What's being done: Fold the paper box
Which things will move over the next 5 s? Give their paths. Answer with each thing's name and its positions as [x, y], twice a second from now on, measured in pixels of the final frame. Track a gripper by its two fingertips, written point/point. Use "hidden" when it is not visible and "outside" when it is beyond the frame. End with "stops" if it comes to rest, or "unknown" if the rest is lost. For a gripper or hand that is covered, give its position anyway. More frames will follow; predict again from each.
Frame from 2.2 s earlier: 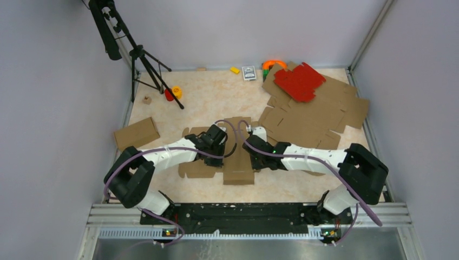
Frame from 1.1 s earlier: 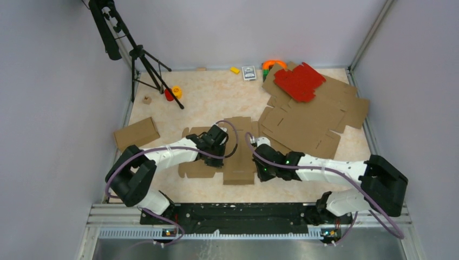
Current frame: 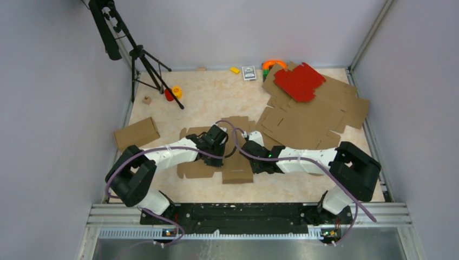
brown cardboard box blank: [219, 151] [219, 151] [220, 153] [221, 155] [224, 154] [228, 154] stops
robot's left gripper: [220, 166]/[220, 166] [219, 166]/[219, 166] [222, 168]/[222, 168] [223, 171]/[223, 171] [224, 169]/[224, 169] [226, 144]/[228, 144] [216, 123]/[227, 122] [226, 116]/[226, 116] [230, 121]/[230, 121] [230, 126]/[230, 126] [228, 129]/[228, 129]
robot's right gripper: [256, 166]/[257, 166] [256, 166]/[256, 166] [258, 167]/[258, 167] [259, 169]/[259, 169] [261, 175]/[261, 175] [262, 157]/[263, 157] [265, 134]/[272, 134] [247, 144]/[247, 144] [244, 152]/[244, 152] stops

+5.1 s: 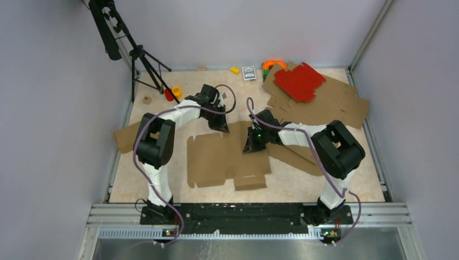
robot's left gripper: [228, 131]/[228, 131] [226, 140]/[226, 140] [223, 141]/[223, 141] [222, 144]/[222, 144] [222, 141]/[222, 141] stops
robot's right gripper: [244, 152]/[244, 152] [244, 152]/[244, 152] [244, 152]/[244, 152] [244, 152]/[244, 152] [240, 156]/[240, 156] [251, 146]/[251, 146] [264, 122]/[264, 122] [263, 128]/[263, 128] [259, 134]/[259, 134] stops

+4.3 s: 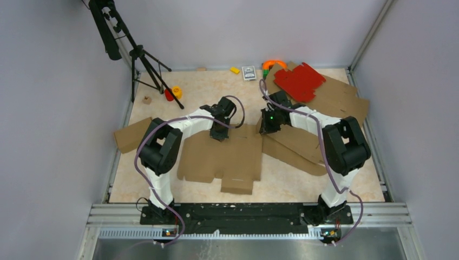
robot's right gripper: [260, 134]/[260, 134] [260, 136]/[260, 136] [258, 140]/[258, 140] [259, 147]/[259, 147] [260, 144]/[260, 144] [257, 144]/[257, 144] [257, 146]/[259, 145] [253, 135]/[262, 133] [251, 142]/[259, 140] [251, 147]/[256, 146] [255, 145]/[257, 144]

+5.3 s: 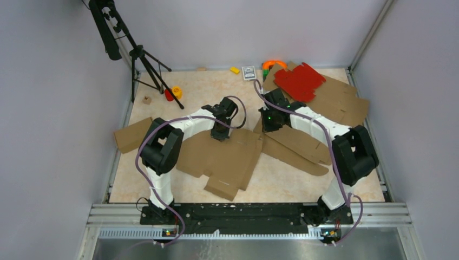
brown cardboard box blank: [219, 158] [218, 158] [218, 159] [218, 159] [218, 159] [218, 159] [219, 162] [221, 166] stops
robot's left gripper: [222, 140]/[222, 140] [222, 140]/[222, 140] [222, 140]/[222, 140] [222, 140]/[222, 140] [222, 140]/[222, 140] [222, 141]/[222, 141] [221, 142]/[221, 142] [216, 150]/[216, 150] stops
robot's right gripper: [263, 132]/[263, 132] [259, 139]/[259, 139] [256, 145]/[256, 145] [256, 153]/[256, 153] [256, 153]/[256, 153] [256, 153]/[256, 153] [257, 151]/[257, 151] [253, 144]/[253, 144] stops

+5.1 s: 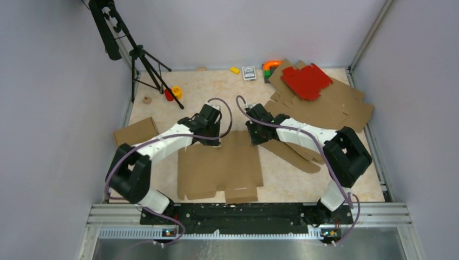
brown cardboard box blank: [221, 167] [221, 167] [221, 167] [221, 167] [226, 160] [231, 156] [235, 153] [236, 154] [236, 156] [237, 158] [237, 161]
robot's left gripper: [215, 144]/[218, 144] [181, 155]/[200, 150] [172, 169]/[189, 156] [175, 174]/[188, 159] [191, 167]/[198, 160] [198, 163]/[203, 158] [204, 152]/[205, 152] [208, 150]/[208, 150] [211, 152]/[212, 150] [212, 154]/[213, 153] [213, 154]/[214, 154]
robot's right gripper: [252, 143]/[255, 142] [259, 154]/[273, 152] [255, 158]/[266, 157] [254, 161]/[259, 161] [257, 162]/[257, 162] [260, 156]/[260, 156] [267, 154]/[268, 154] [272, 154]/[272, 154] [269, 151]/[269, 151] [267, 153]/[267, 152] [262, 157]/[262, 156]

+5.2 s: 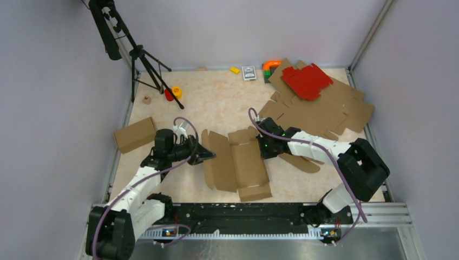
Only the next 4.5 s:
brown cardboard box blank: [237, 162] [237, 163] [238, 163] [238, 163] [237, 164] [235, 152] [233, 140] [237, 143] [239, 147] [243, 143]
robot's left gripper: [215, 155]/[216, 155] [217, 155]/[217, 155] [217, 157]/[217, 157] [217, 163]/[217, 163] [218, 161]/[218, 161] [216, 150]/[216, 150] [217, 148]/[217, 148] [223, 159]/[223, 159] [230, 171]/[230, 171] [232, 167]/[232, 167]
robot's right gripper: [261, 157]/[262, 157] [261, 157]/[264, 156] [263, 160]/[266, 159] [264, 160]/[266, 160] [264, 160]/[266, 159] [260, 140]/[261, 140] [258, 131]/[258, 131] [260, 135]/[261, 135] [256, 134]/[257, 134] [256, 135]/[258, 134]

